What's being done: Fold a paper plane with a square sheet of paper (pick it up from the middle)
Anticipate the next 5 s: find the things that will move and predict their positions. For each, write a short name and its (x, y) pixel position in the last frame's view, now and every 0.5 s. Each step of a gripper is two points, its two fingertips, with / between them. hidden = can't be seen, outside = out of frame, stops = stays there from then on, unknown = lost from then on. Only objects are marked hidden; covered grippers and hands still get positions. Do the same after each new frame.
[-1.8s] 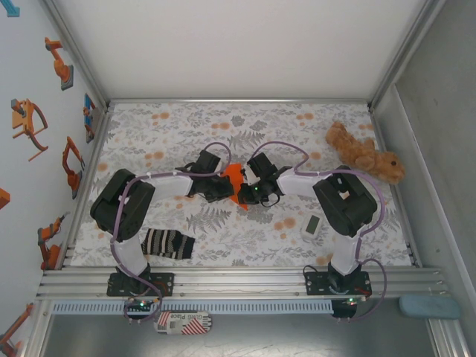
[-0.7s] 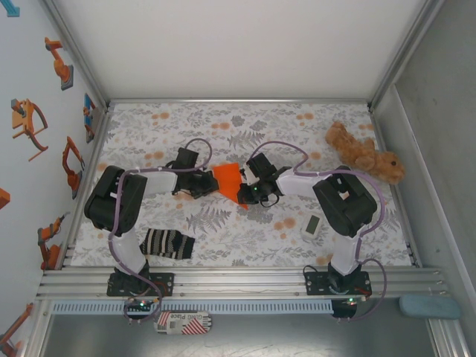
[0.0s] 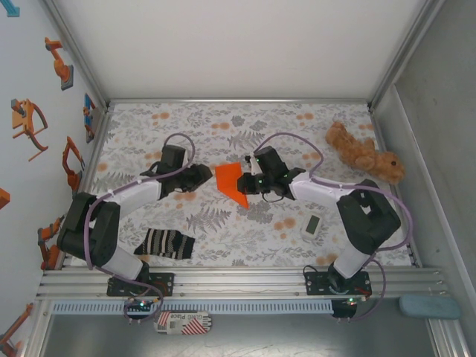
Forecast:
orange folded paper: (231, 182) (231, 182) (231, 182) (232, 181) (233, 181) (233, 181) (234, 180) (231, 178) (226, 175) stops
robot's left gripper: (206, 179)/(211, 175) (217, 190)/(224, 184) (218, 192)/(225, 186) (219, 192)/(226, 186) (222, 192)/(226, 187) (225, 187)/(229, 183) (227, 188)/(229, 185) (227, 178)/(227, 178) (223, 173)/(223, 173) stops
robot's right gripper: (237, 186)/(238, 186) (239, 193)/(239, 193) (240, 193)/(240, 194) (241, 193)/(242, 194) (242, 194)/(243, 194) (242, 194)/(243, 194) (242, 194)/(243, 194) (246, 185)/(251, 184) (238, 191)/(244, 189) (234, 192)/(240, 189) (234, 193)/(239, 190)

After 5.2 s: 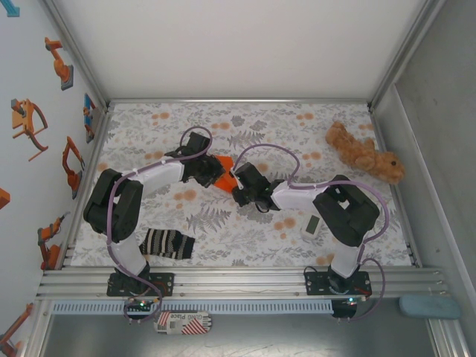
orange folded paper: (223, 173) (222, 175) (222, 176) (221, 176) (219, 176) (214, 178) (213, 181) (214, 181) (218, 181) stops
robot's left gripper: (222, 176)/(224, 174) (203, 173)/(207, 167) (216, 181)/(218, 179) (216, 181)/(218, 179) (216, 182)/(218, 179) (209, 179)/(211, 177) (202, 185)/(204, 183) (207, 186)/(209, 184) (213, 183)/(217, 180) (216, 187)/(221, 183) (216, 188)/(223, 183)
robot's right gripper: (235, 192)/(239, 190) (236, 191)/(238, 191) (235, 191)/(237, 190) (234, 192)/(237, 191) (233, 193)/(234, 193) (229, 196)/(229, 196) (227, 197)/(227, 197) stops

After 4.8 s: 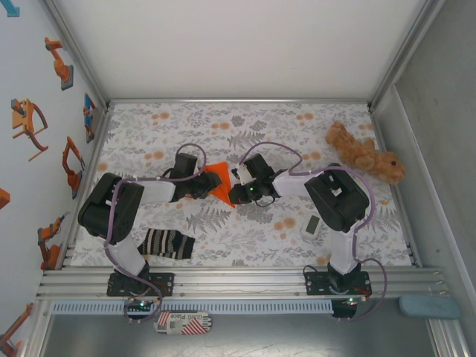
robot's left gripper: (216, 188)/(221, 184) (215, 189)/(223, 183) (214, 189)/(224, 183) (214, 190)/(224, 184) (215, 189)/(226, 181) (211, 173)/(221, 166) (221, 179)/(224, 177) (227, 181)/(228, 180) stops

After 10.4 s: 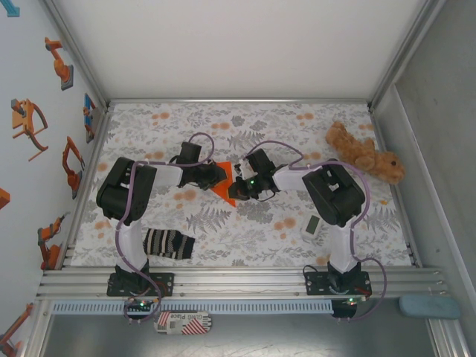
robot's left gripper: (226, 180)/(228, 179) (226, 180)/(228, 179) (226, 181)/(228, 179) (227, 181)/(228, 179) (227, 181)/(229, 179) (227, 180)/(229, 179) (227, 179)/(230, 178) (227, 178)/(229, 177) (234, 194)/(235, 194) (235, 194)/(236, 194) (233, 189)/(234, 189)
robot's right gripper: (227, 197)/(227, 197) (227, 198)/(227, 198) (228, 200)/(228, 200) (230, 205)/(230, 205) (231, 190)/(231, 190) (227, 197)/(227, 197) (229, 200)/(229, 200) (234, 206)/(234, 206) stops

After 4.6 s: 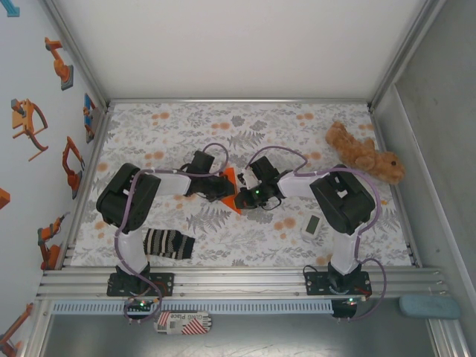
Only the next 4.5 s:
robot's left gripper: (235, 194)/(236, 194) (230, 186)/(231, 185) (222, 173)/(224, 172) (220, 173)/(221, 172) (221, 163)/(222, 162) (230, 191)/(232, 190) (226, 184)/(228, 184) (199, 162)/(201, 161) (192, 167)/(201, 161) (201, 176)/(211, 169)
robot's right gripper: (235, 207)/(235, 207) (237, 208)/(237, 208) (238, 208)/(238, 208) (238, 208)/(238, 208) (238, 208)/(238, 208) (238, 209)/(238, 209) (239, 209)/(239, 209) (238, 208)/(239, 208) (233, 177)/(236, 177) (236, 183)/(241, 184)

